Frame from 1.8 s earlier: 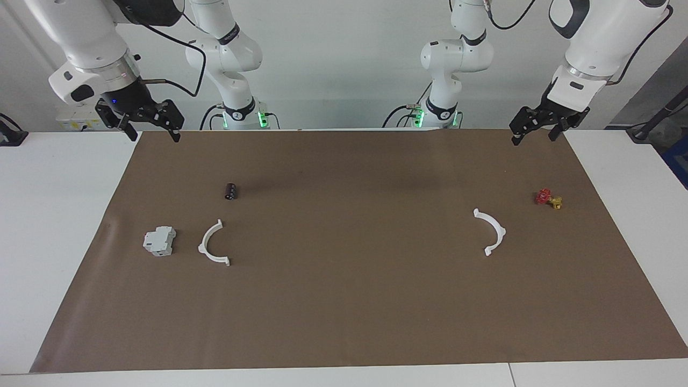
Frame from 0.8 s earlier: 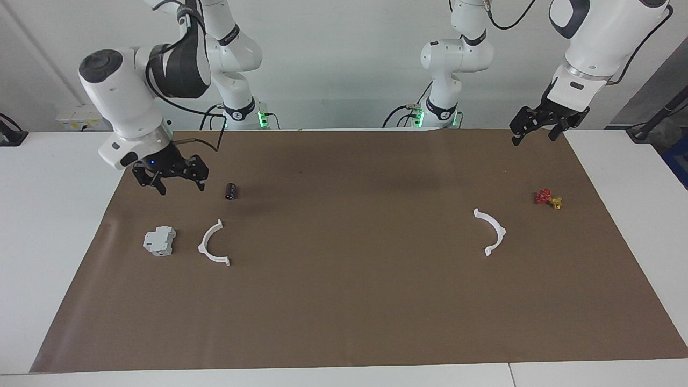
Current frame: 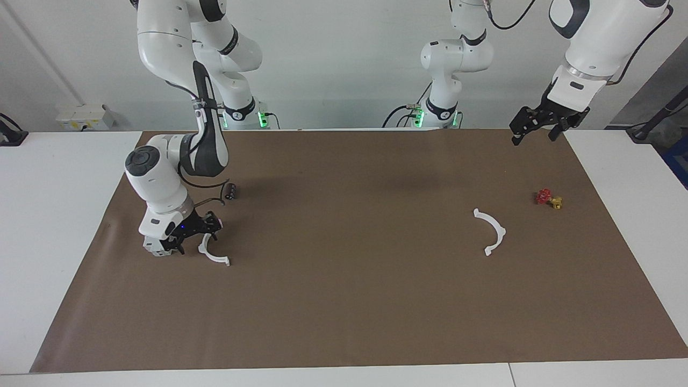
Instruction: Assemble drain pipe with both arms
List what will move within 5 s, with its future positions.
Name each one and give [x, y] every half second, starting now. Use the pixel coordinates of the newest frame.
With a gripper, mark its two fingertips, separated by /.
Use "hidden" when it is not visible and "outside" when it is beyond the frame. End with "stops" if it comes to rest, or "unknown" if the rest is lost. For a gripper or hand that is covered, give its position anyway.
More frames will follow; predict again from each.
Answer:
white half-ring pipe clamp: [213, 243] [212, 242] [223, 240] [269, 235] [318, 227] [335, 225] [348, 224] stops
robot's left gripper: [518, 142]/[552, 137] [518, 142]/[552, 137] [518, 142]/[552, 137] [518, 142]/[552, 137] [518, 142]/[552, 137] [518, 142]/[552, 137] [518, 142]/[552, 137] [517, 142]/[552, 137] [516, 170]/[549, 166] [506, 209]/[535, 204] [495, 226]/[521, 221]
robot's right gripper: [183, 251]/[213, 239] [193, 252]/[210, 244] [198, 250]/[205, 248] [257, 239]/[264, 238] [312, 229]/[319, 229] [330, 227]/[336, 227] [336, 227]/[342, 226] [319, 221]/[344, 221] [218, 195]/[252, 196] [152, 162]/[190, 167] [133, 147]/[171, 150]

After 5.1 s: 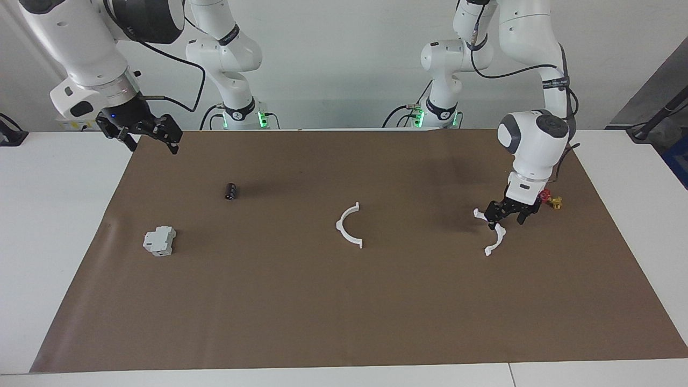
white half-ring pipe clamp: [491, 231] [491, 231] [487, 235] [458, 233] [413, 224] [388, 219] [383, 222] [375, 224] stops
robot's left gripper: [494, 228]/[520, 222] [490, 236]/[515, 229] [497, 239]/[505, 237] [470, 238]/[476, 236] [400, 221]/[406, 219] [398, 221]/[405, 220] [391, 226]/[398, 226] [380, 226]/[386, 226] stops

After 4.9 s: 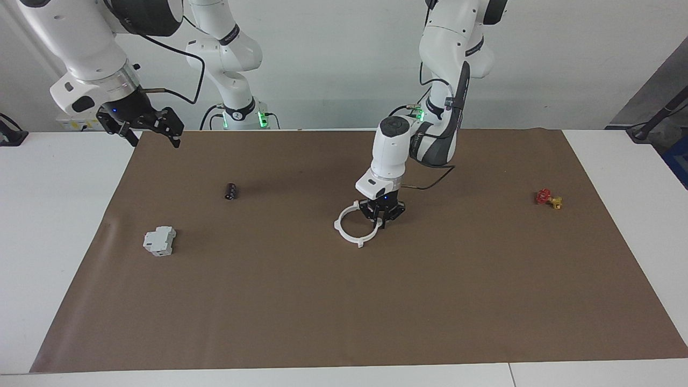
robot's left gripper: [375, 227]/[382, 227] [371, 226]/[386, 227] [372, 225]/[401, 225] [440, 200]/[473, 196] [532, 153]/[570, 158] [509, 143]/[546, 147] [521, 135]/[559, 139] [520, 137]/[558, 140] stops

